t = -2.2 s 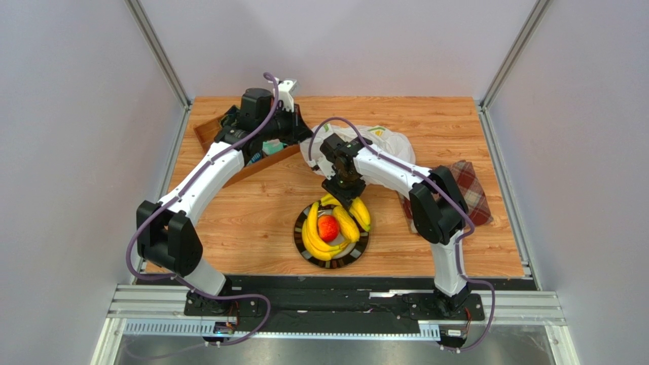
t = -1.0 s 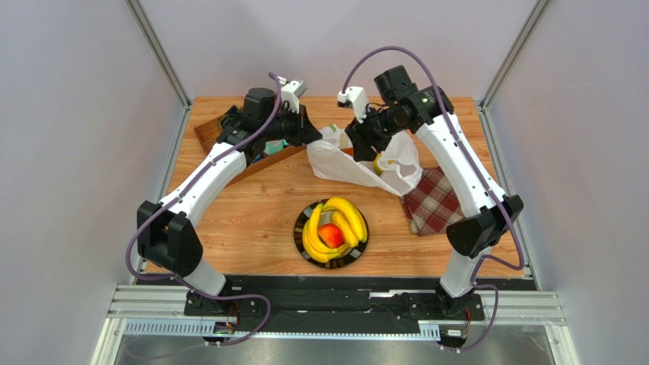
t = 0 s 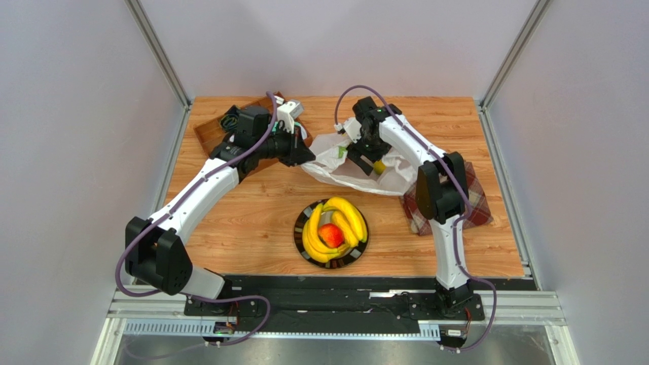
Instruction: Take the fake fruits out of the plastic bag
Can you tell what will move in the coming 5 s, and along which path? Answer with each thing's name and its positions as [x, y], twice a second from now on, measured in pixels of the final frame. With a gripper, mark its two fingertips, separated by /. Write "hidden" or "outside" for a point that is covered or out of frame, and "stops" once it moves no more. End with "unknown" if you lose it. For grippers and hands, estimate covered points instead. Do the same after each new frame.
white plastic bag: [361, 163] [356, 157] [358, 153] [361, 152] [361, 155] [357, 154] [354, 163] [354, 173] [370, 153] [388, 168] [391, 169]
green-yellow mango: [376, 165] [372, 158] [372, 157] [366, 171] [336, 210] [331, 213] stops
robot's left gripper: [315, 157]/[315, 157] [316, 159]/[316, 159] [320, 154]/[320, 154] [322, 147]/[322, 147] [314, 147]/[314, 147] [306, 149]/[306, 149] [306, 152]/[306, 152] [303, 182]/[303, 182] [342, 118]/[342, 118] [339, 175]/[339, 175] [335, 173]/[335, 173]
robot's right gripper: [370, 173]/[384, 157] [375, 171]/[391, 154] [371, 160]/[385, 146] [365, 186]/[373, 167] [338, 223]/[337, 203] [340, 202]/[343, 173] [345, 162]/[353, 148] [374, 198]/[381, 189] [375, 162]/[387, 153] [389, 181]/[407, 173] [383, 182]/[405, 171]

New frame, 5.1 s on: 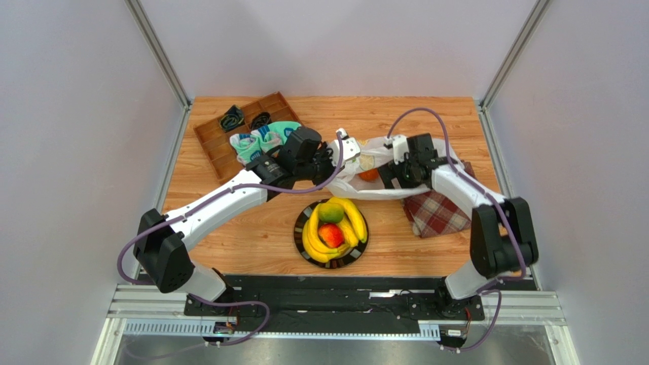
white plastic bag: [391, 169] [393, 160] [390, 146] [379, 149] [378, 142] [372, 148] [371, 148] [370, 146] [366, 143] stops
small orange pumpkin: [369, 172] [376, 173] hidden hidden hidden [355, 142] [353, 142] [353, 140] [352, 139] hidden hidden
robot's left gripper: [337, 171]/[337, 171] [334, 160]/[334, 160] [341, 108]/[341, 108] [334, 172]/[334, 172] [342, 155]/[342, 155] [338, 156]/[338, 156] [339, 161]/[339, 161] [339, 161]/[339, 161] [343, 165]/[343, 165] [346, 170]/[346, 170] [347, 172]/[347, 172]
robot's right gripper: [387, 191]/[410, 179] [389, 181]/[414, 170] [393, 131]/[420, 123] [384, 175]/[407, 164] [358, 148]/[379, 136] [344, 150]/[363, 138] [343, 148]/[356, 140] [347, 148]/[357, 143] [338, 142]/[357, 138] [337, 146]/[353, 143] [331, 146]/[346, 144]

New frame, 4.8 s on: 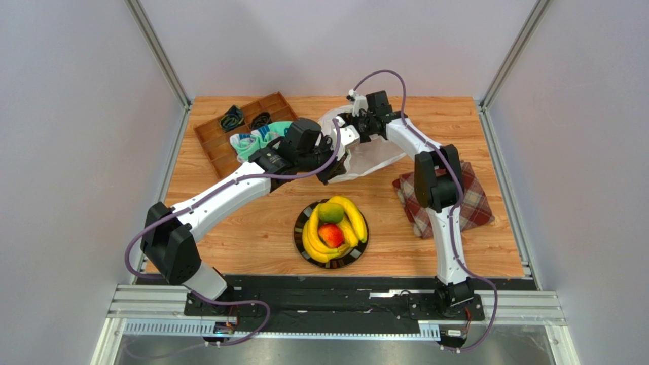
white plastic bag: [364, 143] [358, 145] [356, 156] [352, 158] [355, 156] [364, 159] [389, 169] [382, 179] [385, 182] [379, 180] [373, 168]
small orange pumpkin: hidden hidden hidden hidden hidden hidden [368, 166] [356, 173] [354, 170] [354, 167] [356, 159]
robot's left gripper: [346, 172]/[346, 172] [362, 167]/[362, 167] [346, 182]/[346, 182] [344, 182]/[344, 182] [324, 186]/[324, 186] [326, 171]/[326, 171] [339, 158]/[339, 158] [331, 178]/[331, 178] [331, 170]/[331, 170] [329, 158]/[329, 158] [338, 161]/[338, 161]
robot's right gripper: [333, 145]/[349, 143] [331, 147]/[346, 146] [326, 159]/[343, 159] [326, 162]/[336, 163] [345, 156]/[349, 156] [394, 165]/[405, 164] [429, 193]/[443, 187] [390, 170]/[399, 159] [364, 167]/[366, 159] [360, 181]/[361, 168] [356, 168]/[362, 150]

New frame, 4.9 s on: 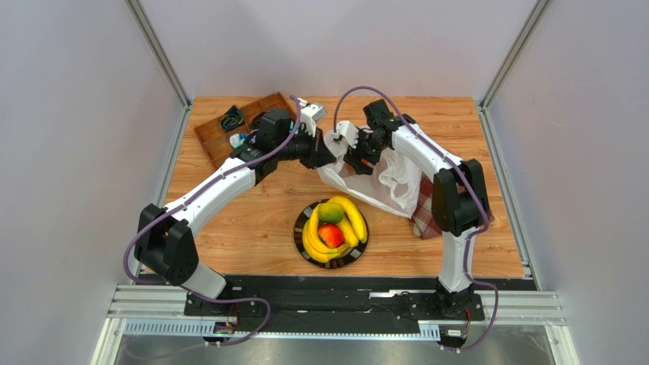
white plastic bag: [373, 172] [371, 146] [375, 147] [378, 147] [373, 143] [366, 144] [365, 145] [365, 147] [366, 147] [363, 152] [356, 162]
small orange pumpkin: [356, 161] [354, 147] [357, 145] [362, 136] [359, 201] [351, 224] [348, 228] stops
robot's left gripper: [336, 159]/[336, 159] [345, 163]/[345, 163] [346, 163]/[346, 163] [338, 136]/[338, 136] [333, 125]/[333, 125] [322, 135]/[322, 135] [321, 138]/[321, 138] [321, 141]/[321, 141] [321, 142]/[321, 142] [320, 142]/[324, 143] [300, 120]/[322, 134]
robot's right gripper: [359, 173]/[364, 155] [348, 155]/[356, 138] [355, 154]/[362, 141] [365, 135]/[377, 121] [362, 221]/[364, 200] [355, 236]/[353, 214] [351, 237]/[348, 216] [352, 238]/[347, 213] [355, 241]/[349, 210] [364, 236]/[360, 204] [393, 159]/[419, 138]

